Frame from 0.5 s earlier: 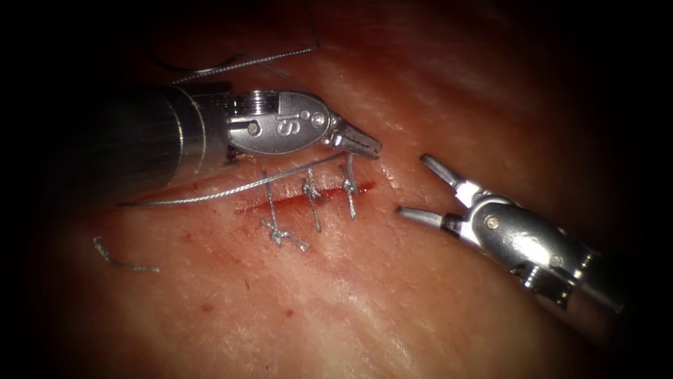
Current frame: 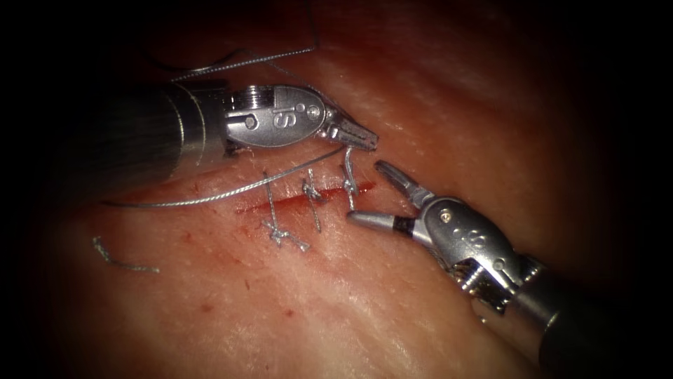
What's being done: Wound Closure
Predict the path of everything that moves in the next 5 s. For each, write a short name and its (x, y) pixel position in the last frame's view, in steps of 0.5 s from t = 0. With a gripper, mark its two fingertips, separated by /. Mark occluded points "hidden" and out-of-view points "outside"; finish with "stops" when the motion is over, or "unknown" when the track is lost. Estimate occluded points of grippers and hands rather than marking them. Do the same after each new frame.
long gray suture thread with needle: (210, 122) (211, 123) (212, 124) (212, 123) (214, 113) (216, 97) (215, 83) (210, 88) (205, 112) (205, 118) (212, 114)
short gray suture tail: (349, 156) (352, 155) (355, 155) (356, 154) (336, 135) (302, 103) (223, 82) (170, 111) (176, 168) (180, 176) (180, 176)
left gripper: (377, 138)/(374, 149) (388, 143)/(385, 153) (399, 148)/(396, 157) (402, 149)/(399, 160) (378, 131)/(375, 142) (336, 100)/(334, 112) (257, 85)/(255, 98) (195, 112)/(192, 122) (204, 183)/(203, 194) (166, 133)/(155, 240) (199, 134)/(191, 248)
right gripper: (376, 163)/(349, 216) (356, 153)/(326, 200) (335, 142)/(304, 183) (318, 145)/(302, 165) (328, 154)/(314, 180) (354, 160)/(326, 217) (382, 181)/(359, 240) (380, 188)/(357, 246) (374, 196)/(351, 254) (373, 198)/(351, 257) (382, 183)/(363, 248)

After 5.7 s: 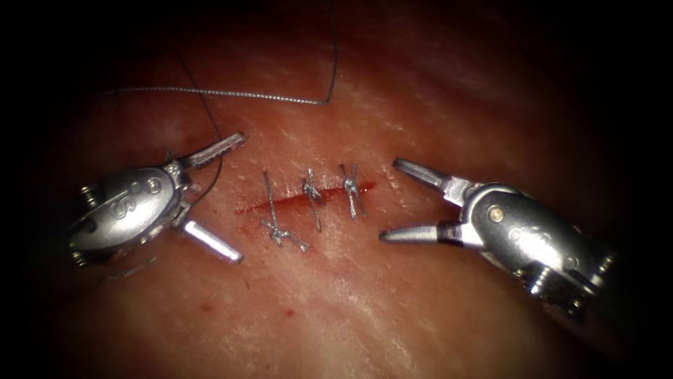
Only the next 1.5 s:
left gripper: (244, 137)/(241, 259) (236, 144)/(233, 254) (227, 150)/(226, 248) (221, 156)/(220, 244)
right gripper: (394, 162)/(380, 236) (409, 167)/(393, 240) (424, 173)/(407, 245) (435, 177)/(417, 248)

